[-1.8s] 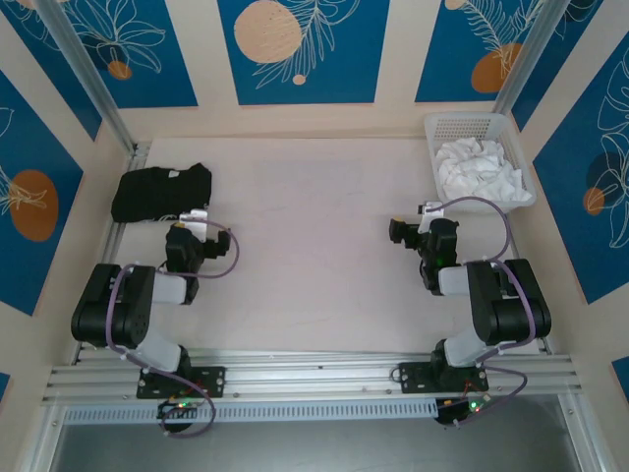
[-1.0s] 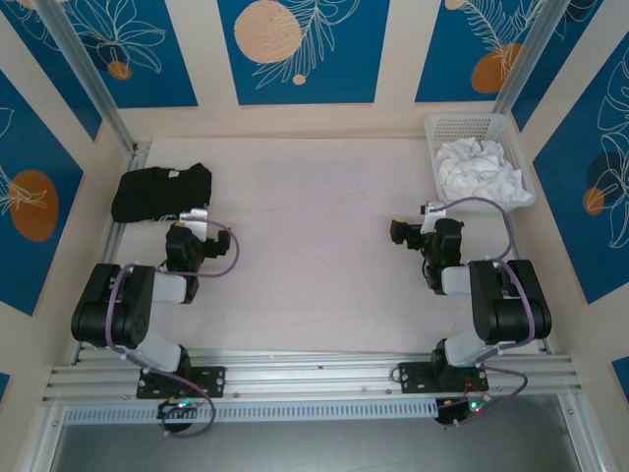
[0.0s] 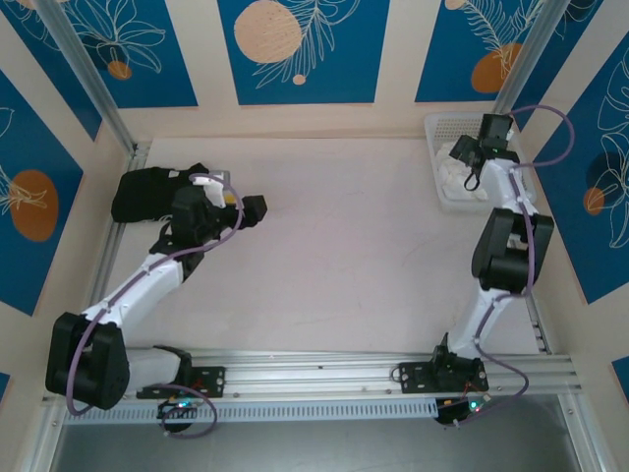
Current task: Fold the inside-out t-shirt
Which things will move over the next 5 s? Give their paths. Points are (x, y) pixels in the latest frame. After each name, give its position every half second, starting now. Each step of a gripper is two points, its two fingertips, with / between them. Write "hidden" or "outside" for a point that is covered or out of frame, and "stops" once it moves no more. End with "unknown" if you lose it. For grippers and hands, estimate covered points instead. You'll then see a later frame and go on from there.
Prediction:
white t-shirt: (478, 172) (478, 172) (429, 160) (380, 148) (345, 167) (314, 207) (289, 239) (294, 208) (302, 182) (312, 207) (321, 233)
robot's left gripper: (235, 198)/(263, 198) (237, 207)/(266, 206) (236, 203)/(264, 202) (217, 200)/(247, 197) (175, 211)/(209, 202) (221, 243)/(251, 240) (219, 252)/(228, 249) (209, 169)/(209, 169) (181, 134)/(181, 134) (223, 201)/(223, 201) (204, 202)/(205, 201)
robot's right gripper: (464, 150)/(492, 165) (470, 171)/(476, 175) (486, 123)/(487, 123) (428, 58)/(428, 58) (323, 124)/(325, 124) (330, 215)/(347, 215) (306, 247)/(311, 247) (344, 153)/(344, 153) (397, 99)/(397, 99) (341, 170)/(354, 168) (390, 240)/(406, 242)

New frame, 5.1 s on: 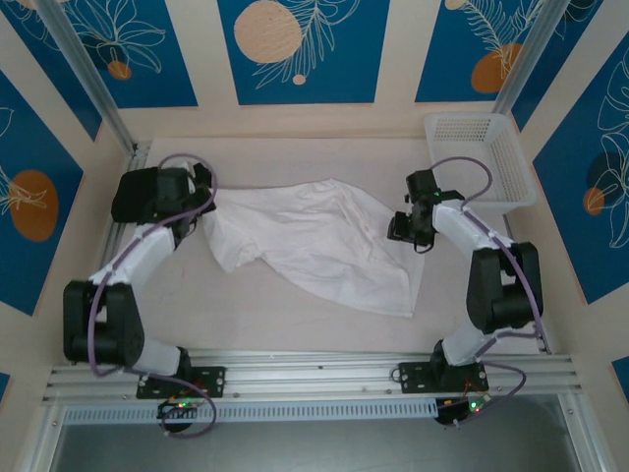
white t-shirt: (323, 238) (323, 239) (323, 239) (323, 237) (323, 237) (318, 233) (312, 228) (307, 225) (296, 223) (290, 225) (290, 233)
robot's left gripper: (203, 194)/(205, 193) (192, 187)/(213, 179) (212, 208)/(233, 201) (359, 258)/(375, 270) (379, 260)/(393, 272) (382, 262)/(382, 262) (275, 204)/(275, 204) (263, 227)/(263, 227) (218, 165)/(218, 165) (236, 173)/(236, 173) (257, 202)/(264, 203)
robot's right gripper: (394, 236)/(409, 239) (366, 226)/(378, 225) (374, 225)/(374, 225) (400, 189)/(400, 189) (405, 189)/(405, 189) (404, 189)/(404, 189) (403, 168)/(403, 168) (413, 169)/(413, 169) (396, 142)/(396, 142) (363, 202)/(363, 202) (376, 209)/(376, 209)

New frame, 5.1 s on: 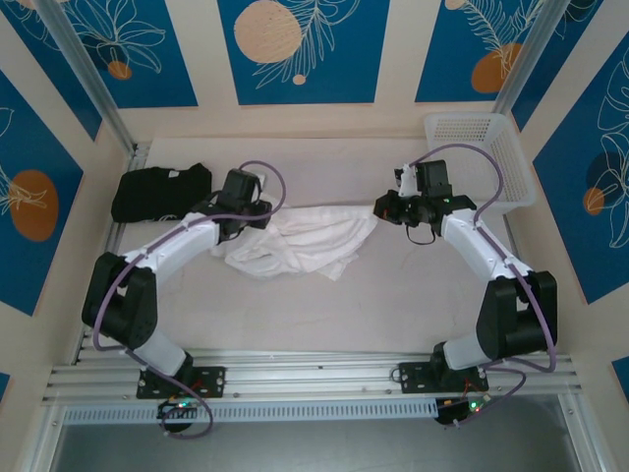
white t-shirt: (290, 234) (290, 234) (290, 234) (293, 221) (295, 208) (304, 198) (323, 193) (308, 195) (285, 200) (288, 211) (290, 218)
robot's left gripper: (253, 207)/(265, 210) (268, 225)/(283, 232) (266, 218)/(280, 224) (266, 222)/(268, 223) (226, 169)/(226, 169) (189, 158)/(189, 158) (203, 141)/(203, 141) (116, 49)/(116, 49) (237, 273)/(237, 273) (269, 267)/(288, 276) (308, 255)/(319, 262)
robot's right gripper: (375, 209)/(375, 209) (371, 210)/(371, 210) (370, 209)/(370, 209) (371, 209)/(371, 209) (409, 167)/(409, 167) (457, 146)/(457, 146) (427, 116)/(427, 116) (472, 22)/(472, 22) (394, 204)/(394, 204) (392, 222)/(392, 222) (395, 220)/(395, 220)

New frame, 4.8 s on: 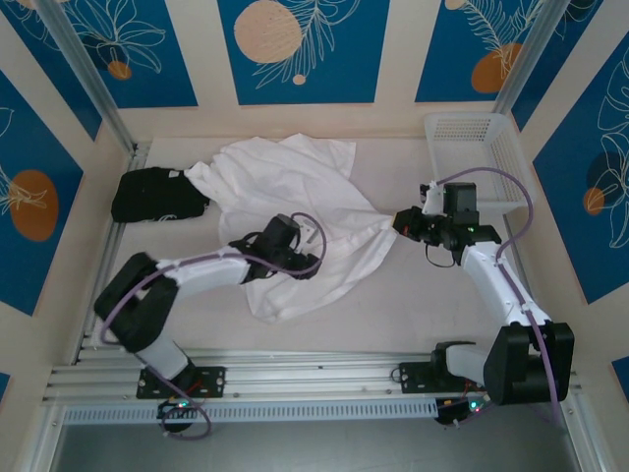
robot's left gripper: (299, 252)/(316, 263) (321, 253)/(321, 253) (307, 225)/(307, 225) (299, 224)/(299, 224) (295, 220)/(295, 220) (290, 219)/(290, 219) (299, 216)/(299, 216) (311, 187)/(311, 187) (307, 153)/(307, 153) (271, 139)/(271, 139) (217, 176)/(217, 176)
robot's right gripper: (394, 221)/(394, 221) (394, 220)/(396, 220) (342, 239)/(365, 228) (298, 291)/(309, 270) (297, 276)/(307, 259) (294, 259)/(303, 246) (284, 229)/(295, 215) (276, 214)/(294, 196) (291, 230)/(312, 213) (300, 228)/(303, 226) (308, 241)/(308, 241)

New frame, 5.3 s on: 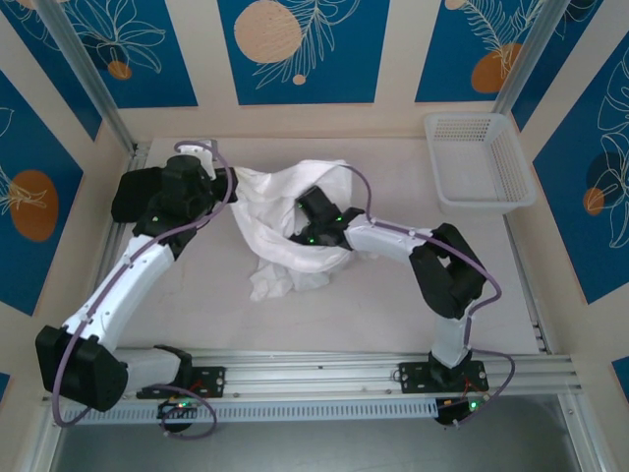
white t-shirt: (298, 222) (288, 226) (288, 241) (297, 243) (306, 245) (314, 247) (322, 249) (314, 240) (300, 238) (297, 249) (305, 241)
robot's left gripper: (231, 171)/(231, 171) (192, 173)/(192, 173) (190, 190)/(190, 190) (245, 240)/(245, 240) (233, 250)/(243, 249) (254, 218)/(272, 217) (282, 210)/(290, 208) (264, 206)/(264, 206) (212, 213)/(212, 213) (220, 233)/(242, 232) (283, 226)/(283, 226)
robot's right gripper: (287, 246)/(287, 246) (296, 247)/(296, 247) (296, 236)/(296, 236) (285, 200)/(285, 200) (293, 170)/(293, 170) (298, 198)/(298, 198) (298, 202)/(298, 202) (297, 172)/(297, 172) (326, 182)/(326, 182) (333, 208)/(333, 208) (337, 203)/(337, 203)

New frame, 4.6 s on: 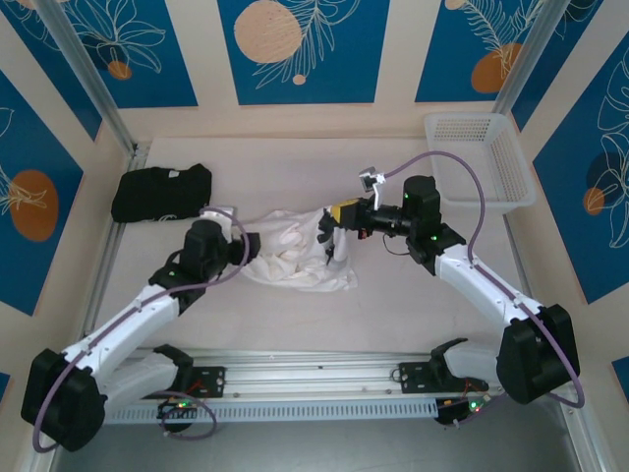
white t-shirt: (299, 251) (307, 238) (314, 243) (320, 248) (323, 248) (323, 250) (322, 253) (321, 255) (318, 252) (318, 252) (324, 258)
robot's left gripper: (232, 233)/(254, 235) (278, 217)/(278, 217) (232, 192)/(232, 192) (237, 222)/(256, 223) (299, 242)/(311, 247) (310, 223)/(312, 224) (295, 208)/(295, 208) (293, 211)/(293, 211) (277, 205)/(277, 205) (268, 205)/(283, 206) (294, 243)/(305, 250)
robot's right gripper: (333, 209)/(333, 209) (347, 189)/(347, 189) (358, 188)/(358, 188) (330, 196)/(330, 196) (327, 189)/(327, 189) (329, 190)/(329, 190) (326, 165)/(333, 163) (312, 255)/(327, 240) (319, 244)/(319, 244) (321, 238)/(321, 238) (318, 234)/(318, 234)

